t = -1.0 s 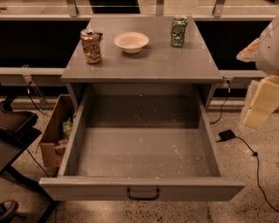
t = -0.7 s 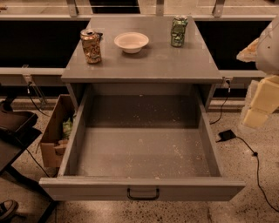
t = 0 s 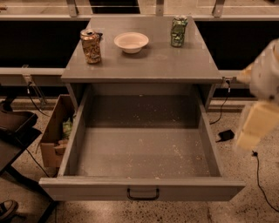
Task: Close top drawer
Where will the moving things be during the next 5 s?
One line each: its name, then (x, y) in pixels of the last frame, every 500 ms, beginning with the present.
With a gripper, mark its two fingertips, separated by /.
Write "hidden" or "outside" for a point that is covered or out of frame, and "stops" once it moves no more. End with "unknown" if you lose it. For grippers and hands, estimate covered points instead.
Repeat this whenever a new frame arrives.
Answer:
gray drawer with black handle: (142, 143) (142, 143) (142, 143) (142, 143) (142, 143) (142, 142) (142, 140) (142, 134) (142, 131) (142, 127) (142, 127)
robot gripper with yellow fingers: (243, 150)/(237, 143) (235, 185)/(229, 176) (237, 216)/(229, 208) outside outside outside (197, 216)/(191, 210) (196, 206)/(190, 199) (195, 202)/(190, 196) (193, 190)/(188, 185) (192, 187)/(187, 181)

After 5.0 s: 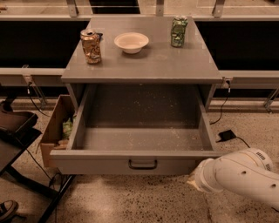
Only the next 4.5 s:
gray drawer with black handle: (142, 127) (142, 124) (142, 117) (142, 110) (142, 104) (142, 98) stops
robot gripper with yellow fingers: (192, 187)/(187, 181) (192, 179)/(187, 174) (191, 166)/(187, 161) (191, 153)/(186, 148) (189, 141)/(185, 137) (188, 130)/(183, 126) (185, 128)/(180, 124) (186, 138)/(180, 133) (194, 142)/(189, 138) (214, 142)/(208, 137)

